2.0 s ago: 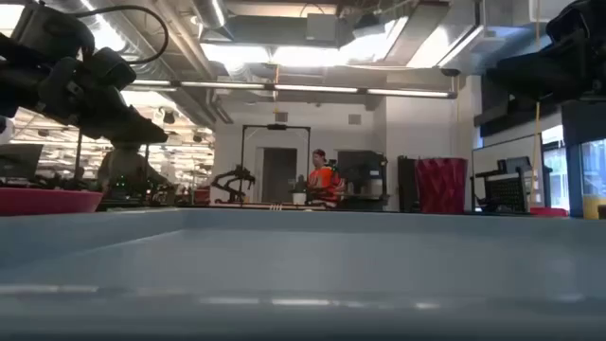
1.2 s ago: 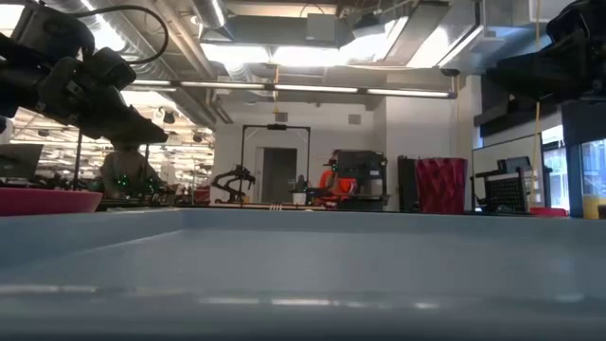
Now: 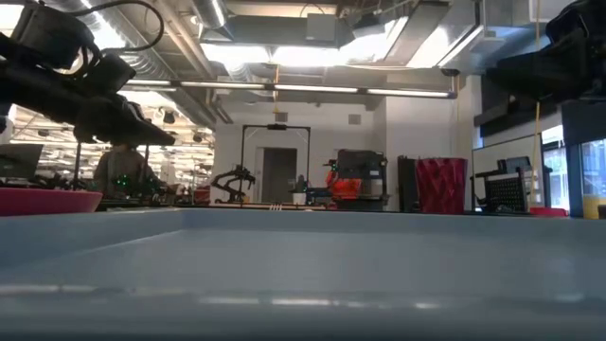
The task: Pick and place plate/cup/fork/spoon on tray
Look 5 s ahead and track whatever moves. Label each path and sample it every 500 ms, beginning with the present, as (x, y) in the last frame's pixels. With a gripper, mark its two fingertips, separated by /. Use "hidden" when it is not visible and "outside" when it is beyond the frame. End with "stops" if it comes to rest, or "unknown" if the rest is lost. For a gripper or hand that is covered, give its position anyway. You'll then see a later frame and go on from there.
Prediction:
robot's left gripper: (173, 139)/(172, 139) (179, 116)/(180, 111) (181, 73)/(182, 68) (181, 70)/(182, 65) (184, 76)/(185, 72) (184, 76)/(185, 72) (184, 83)/(185, 79) stops
robot's right gripper: (495, 66)/(486, 73) (493, 7)/(487, 15) outside (459, 18)/(466, 13) (430, 93)/(435, 90) (424, 115)/(428, 114) (424, 122)/(427, 122) (431, 150)/(434, 149) (442, 141)/(446, 144) (472, 156)/(476, 157) (445, 155)/(449, 156)

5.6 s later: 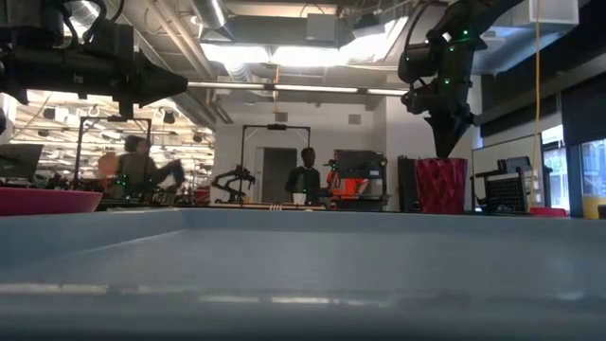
magenta faceted cup: (441, 189) (442, 189) (443, 189) (438, 179) (454, 117) (490, 134) (507, 149) (524, 165) (538, 177) stops
robot's right gripper: (440, 158)/(444, 158) (445, 165)/(448, 165) (450, 187)/(453, 187) (439, 171)/(439, 171) (447, 124)/(447, 124) (483, 133)/(483, 133) (533, 172)/(533, 173) (524, 154)/(524, 156) (526, 117)/(526, 118) (410, 76)/(412, 75) (297, 67)/(299, 69)

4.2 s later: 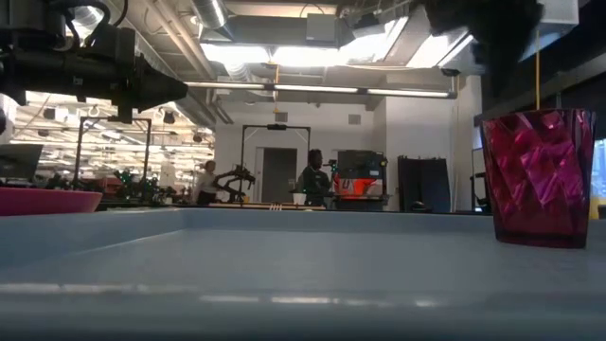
robot's right gripper: (496, 95)/(495, 97) (385, 54)/(388, 54) (287, 90)/(289, 92) (313, 161)/(316, 163) (298, 177)/(301, 178) (304, 196)/(308, 197) (295, 197)/(301, 199) (301, 216)/(307, 218) (315, 217)/(322, 218) (327, 209)/(334, 209) (320, 212)/(327, 213)

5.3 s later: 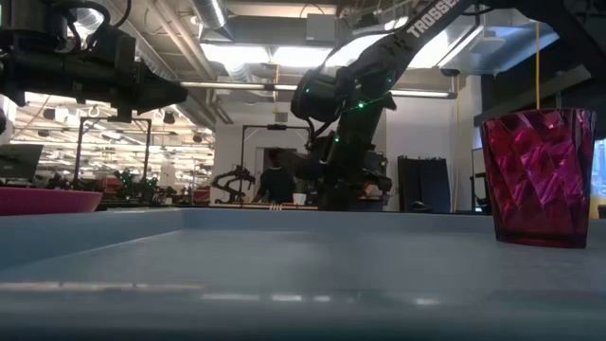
orange-handled spoon: hidden hidden (323, 205) (312, 170) (350, 145) (378, 129) (448, 99) (556, 112) hidden hidden hidden
robot's left gripper: (184, 95)/(185, 92) (184, 95)/(185, 92) (184, 95)/(185, 92) (184, 95)/(185, 92) (184, 95)/(185, 92) (184, 94)/(186, 90) (184, 91)/(186, 88) (184, 90)/(186, 87) (184, 81)/(185, 78) (183, 71)/(184, 67) (183, 71)/(184, 67)
robot's right gripper: (321, 223)/(328, 224) (323, 224)/(330, 224) (321, 218)/(322, 218) (310, 165)/(310, 165) (340, 149)/(340, 149) (344, 133)/(344, 133) (409, 119)/(410, 119) outside outside outside outside

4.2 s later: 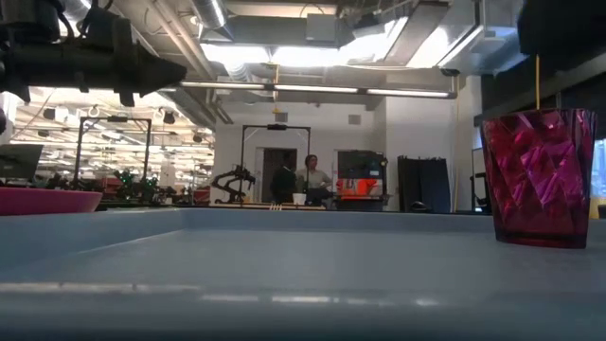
robot's right gripper: outside outside outside outside (368, 21)/(377, 25) (311, 111)/(316, 111) (233, 154)/(237, 155) (237, 158)/(242, 160) (242, 170)/(247, 172) (246, 187)/(251, 189) (253, 191)/(260, 192)

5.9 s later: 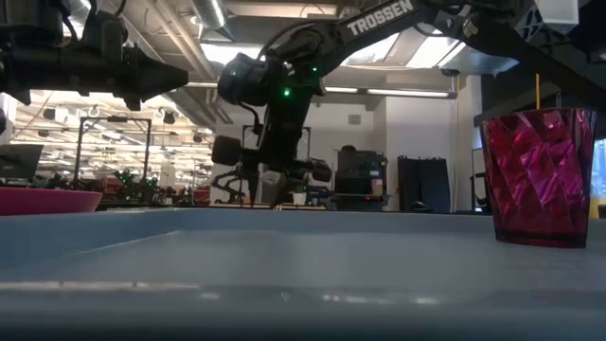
orange-handled fork: (276, 208) (276, 208) (276, 208) (269, 209) (279, 192) (298, 162) (394, 146) (543, 186) (576, 245) stops
robot's right gripper: (253, 205)/(270, 208) (256, 220)/(274, 222) (259, 224)/(274, 226) (272, 225)/(272, 225) (262, 192)/(263, 192) (255, 174)/(257, 174) (362, 159)/(365, 159) outside outside outside outside

